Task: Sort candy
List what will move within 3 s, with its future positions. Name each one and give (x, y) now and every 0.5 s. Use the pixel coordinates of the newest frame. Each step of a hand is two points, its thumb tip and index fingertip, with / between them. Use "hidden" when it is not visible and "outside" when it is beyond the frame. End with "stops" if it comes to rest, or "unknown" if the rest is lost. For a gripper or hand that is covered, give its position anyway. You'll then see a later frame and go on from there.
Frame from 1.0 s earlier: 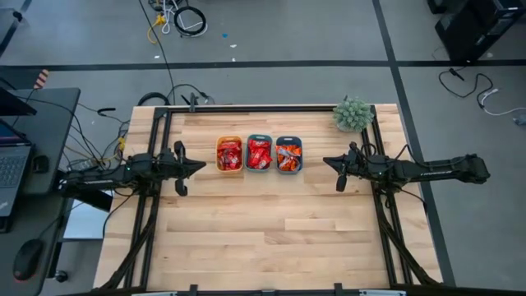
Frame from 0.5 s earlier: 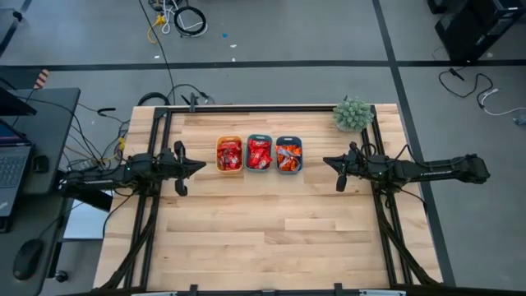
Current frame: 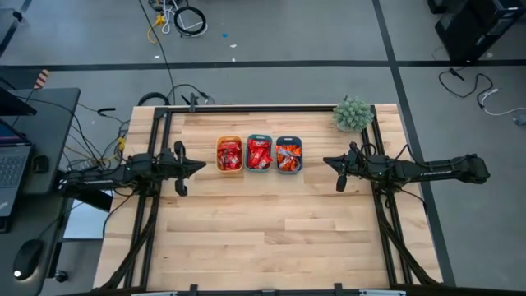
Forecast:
human hand: outside (0, 271)/(2, 255) (0, 260)/(8, 252) (1, 263)/(17, 251) stops

